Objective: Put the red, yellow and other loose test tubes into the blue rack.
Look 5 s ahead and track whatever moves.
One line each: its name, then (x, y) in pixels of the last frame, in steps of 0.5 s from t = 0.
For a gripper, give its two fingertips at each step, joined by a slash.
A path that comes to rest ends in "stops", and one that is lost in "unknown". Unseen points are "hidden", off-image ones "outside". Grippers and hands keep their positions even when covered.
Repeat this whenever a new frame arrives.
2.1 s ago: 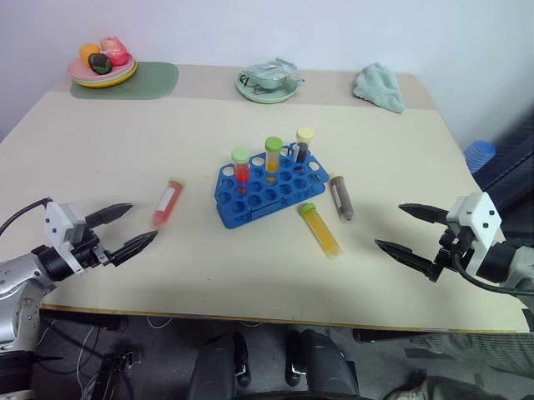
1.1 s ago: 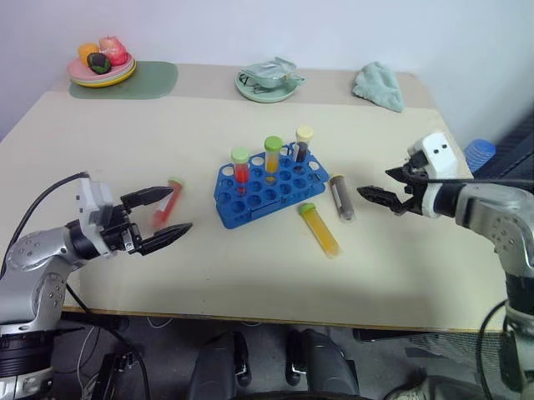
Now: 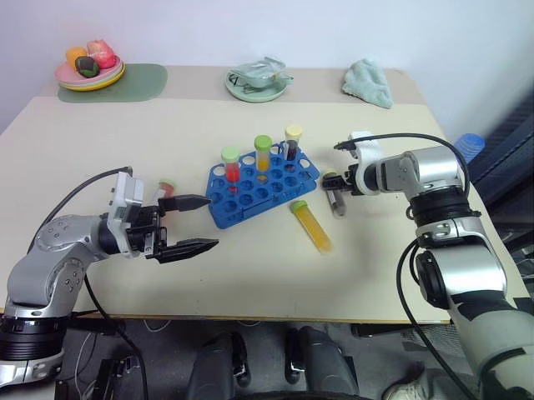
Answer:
dark brown test tube with cream cap: (335, 193) (341, 195) (340, 193) (340, 192) (330, 191) (348, 173) (307, 144) (312, 151) (311, 155) (311, 165) (311, 167)
left gripper: (212, 200)/(219, 242) (212, 201)/(220, 242) (215, 195)/(223, 235) (215, 199)/(223, 240) (213, 200)/(221, 240) (209, 198)/(220, 238) (212, 195)/(222, 233) (211, 195)/(221, 233) (210, 192)/(221, 230) (212, 191)/(223, 229) (215, 190)/(226, 229)
right gripper: (350, 171)/(322, 184) (362, 177)/(337, 192) (357, 176)/(332, 187) (350, 175)/(326, 186) (329, 177)/(313, 184) (343, 158)/(330, 168) (311, 122)/(296, 127) (322, 133)/(307, 133) (321, 138)/(304, 139) (326, 156)/(304, 163) (331, 171)/(305, 187)

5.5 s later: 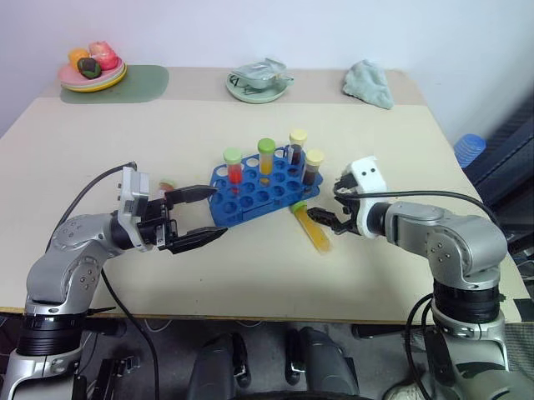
yellow test tube with green cap: (311, 227) (306, 220) (297, 211) (289, 202) (279, 171) (276, 155) (277, 163) (331, 199) (362, 231) (364, 228) (368, 225)
right gripper: (337, 186)/(306, 212) (315, 191)/(295, 214) (300, 191)/(284, 209) (285, 190)/(274, 204) (282, 158)/(265, 166) (283, 142)/(264, 143) (283, 150)/(264, 152) (326, 183)/(312, 200) (355, 218)/(344, 233) (358, 212)/(350, 235) (361, 206)/(358, 236)

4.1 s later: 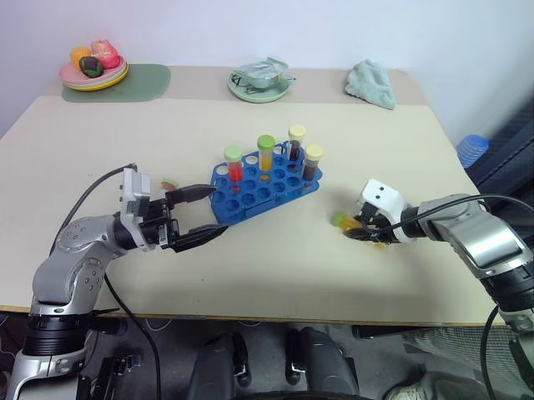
yellow test tube with green cap: (361, 230) (365, 227) (369, 224) (359, 220) (339, 214) (320, 208) (282, 158) (275, 159) (280, 162) stops
left gripper: (217, 188)/(229, 225) (218, 194)/(231, 231) (219, 199)/(232, 236) (218, 198)/(232, 235) (218, 194)/(231, 230) (218, 189)/(231, 225) (209, 187)/(221, 222) (200, 191)/(213, 226) (195, 191)/(209, 225) (194, 189)/(209, 222) (193, 187)/(209, 219)
right gripper: (355, 217)/(343, 233) (358, 211)/(351, 235) (361, 205)/(360, 236) (356, 205)/(352, 228) (339, 203)/(331, 224) (321, 202)/(310, 219) (287, 153)/(269, 162) (281, 155)/(263, 161) (286, 157)/(268, 163) (288, 161)/(270, 166) (286, 163)/(268, 168)

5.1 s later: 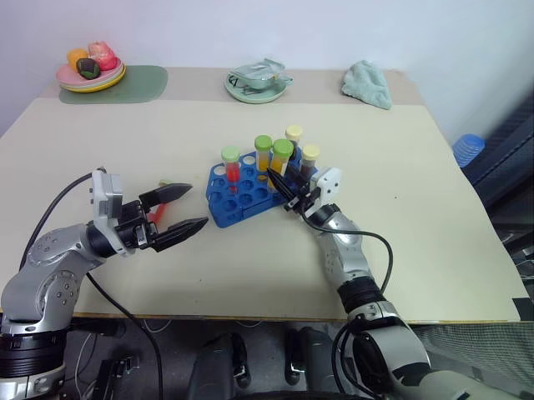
dark brown test tube with cream cap: (308, 165) (309, 166) (310, 166) (310, 165) (310, 165) (313, 166) (318, 168) stops
yellow test tube with green cap: (278, 166) (281, 172) (281, 179) (281, 180) (281, 180) (285, 180) stops
red test tube with light green cap: (159, 204) (160, 204) (160, 204) (160, 204) (160, 204) (163, 203) (167, 201) (184, 189) (209, 173) (234, 157) (256, 164)
blue test tube rack: (260, 185) (262, 188) (263, 189) (262, 188) (262, 188) (265, 188) stops
left gripper: (193, 187)/(209, 218) (194, 186)/(211, 218) (196, 185)/(213, 216) (149, 118)/(176, 126) (121, 128)/(155, 121) (129, 160)/(161, 152) (144, 191)/(171, 187) (176, 178)/(198, 178) (206, 162)/(223, 167) (236, 145)/(248, 155) (256, 152)/(267, 162)
right gripper: (285, 162)/(267, 168) (288, 169)/(270, 175) (293, 164)/(267, 182) (304, 173)/(277, 203) (319, 165)/(298, 208) (309, 160)/(294, 209) (292, 156)/(283, 210) (297, 160)/(284, 211) (304, 164)/(288, 213) (310, 169)/(292, 216) (332, 188)/(307, 229)

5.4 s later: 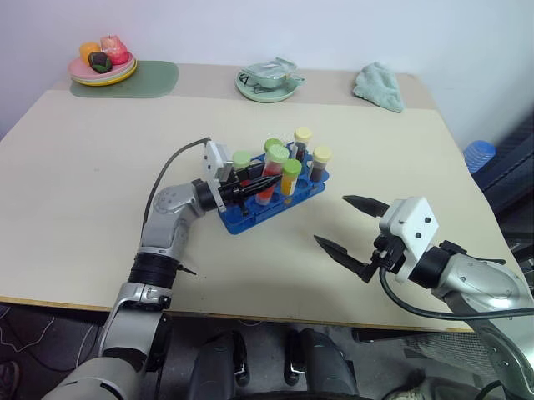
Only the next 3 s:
red test tube with light green cap: (271, 175) (268, 182) (266, 185) (259, 196) stops
left gripper: (272, 164)/(282, 176) (269, 170)/(280, 183) (265, 172)/(279, 188) (258, 175)/(281, 208) (231, 187)/(255, 218) (204, 199)/(229, 228) (182, 209)/(208, 236)
right gripper: (342, 198)/(314, 235) (343, 198)/(315, 236) (345, 198)/(315, 235) (346, 198)/(315, 234) (353, 197)/(325, 232) (359, 196)/(334, 230) (364, 195)/(341, 228)

